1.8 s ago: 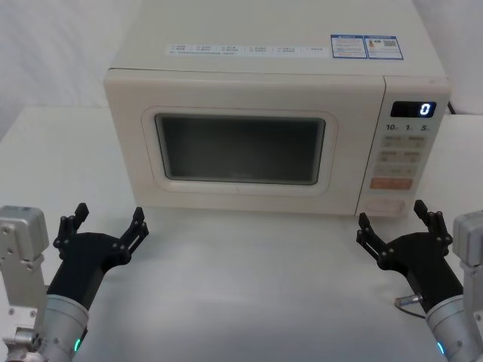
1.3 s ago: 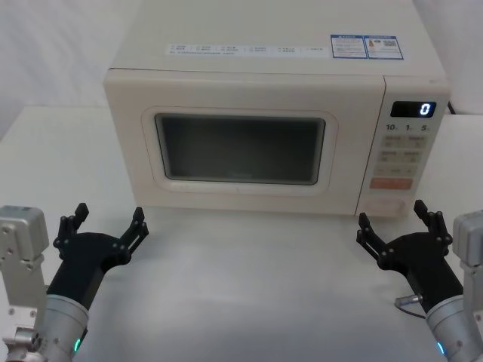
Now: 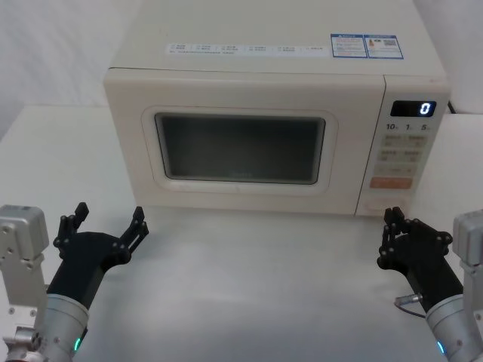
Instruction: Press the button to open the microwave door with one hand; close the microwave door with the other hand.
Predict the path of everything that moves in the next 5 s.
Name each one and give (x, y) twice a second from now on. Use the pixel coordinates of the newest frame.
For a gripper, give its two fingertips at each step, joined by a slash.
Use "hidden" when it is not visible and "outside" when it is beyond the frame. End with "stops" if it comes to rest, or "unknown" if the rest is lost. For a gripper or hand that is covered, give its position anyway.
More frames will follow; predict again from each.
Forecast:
cream microwave door: (244, 141) (244, 141) (244, 141) (244, 141) (244, 141) (244, 141) (244, 141) (243, 141) (240, 140) (228, 165) (216, 189)
right gripper: (389, 210)/(396, 209) (385, 211)/(391, 209) (381, 207)/(387, 206) (381, 207)/(387, 206) (379, 209)/(385, 208) (377, 207)/(383, 206) (380, 204)/(386, 204) (382, 202)/(389, 202) (378, 198)/(384, 198) (376, 199)/(382, 198) (373, 199)/(380, 198)

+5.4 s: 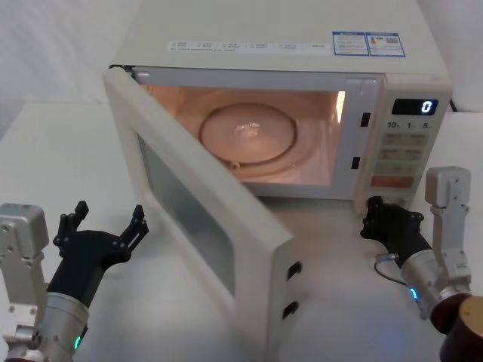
cream microwave door: (207, 208) (193, 211) (180, 214) (172, 216) stops
right gripper: (371, 200)/(378, 198) (390, 193)/(396, 191) (408, 186)/(414, 184) (423, 180)/(429, 179) (434, 176)/(440, 174) (445, 171)/(451, 170) (439, 170)/(462, 167) (429, 172)/(471, 164) (424, 175)/(475, 166) stops

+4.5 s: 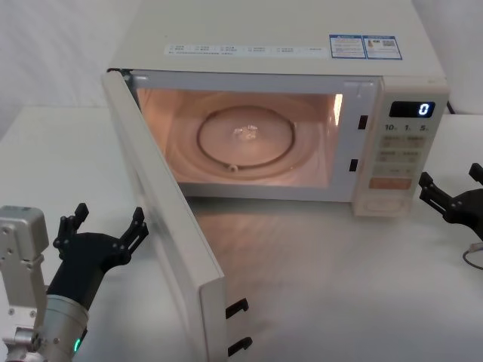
cream microwave door: (172, 216) (172, 216) (172, 216) (172, 216) (172, 216) (172, 216) (172, 216) (172, 216) (173, 216) (181, 215) (194, 213)
left gripper: (83, 206)/(139, 210) (84, 206)/(138, 209) (89, 206)/(133, 208) (99, 206)/(122, 207) (106, 207)/(112, 207) (89, 206)/(96, 206) (52, 198)/(59, 201) (44, 177)/(52, 181) (90, 157)/(98, 163) (140, 162)/(147, 171) (163, 177)/(169, 187)

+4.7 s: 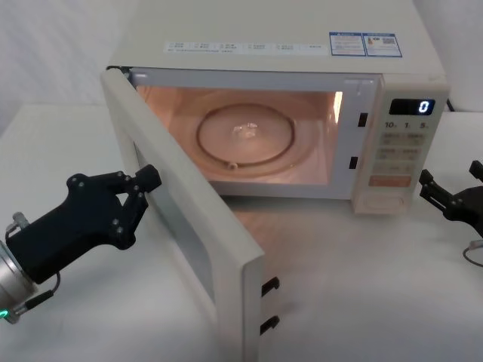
cream microwave door: (192, 213) (196, 212) (214, 204) (228, 192) (239, 173) (241, 166) (242, 157) (243, 149) (244, 144) stops
left gripper: (150, 168)/(157, 177) (171, 183)/(177, 193) (208, 185)/(214, 194) (243, 173)/(248, 181) (263, 150)/(268, 157) (280, 141)/(286, 147) (293, 124)/(299, 129) (301, 110)/(307, 116) (306, 101)/(311, 106) (309, 97)/(315, 103) (313, 97)/(318, 103)

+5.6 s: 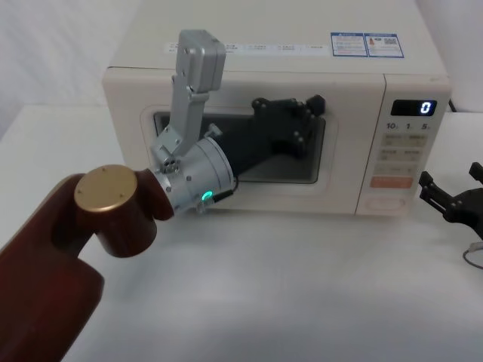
left gripper: (317, 97)/(322, 103) (274, 135)/(280, 140) (231, 173)/(237, 177) (132, 173)/(139, 175) (60, 189)/(67, 190) (61, 198)/(68, 198) (62, 206)/(69, 206) (63, 213)/(70, 213) (65, 213)/(71, 213) (63, 211)/(77, 211) (57, 207)/(84, 207)

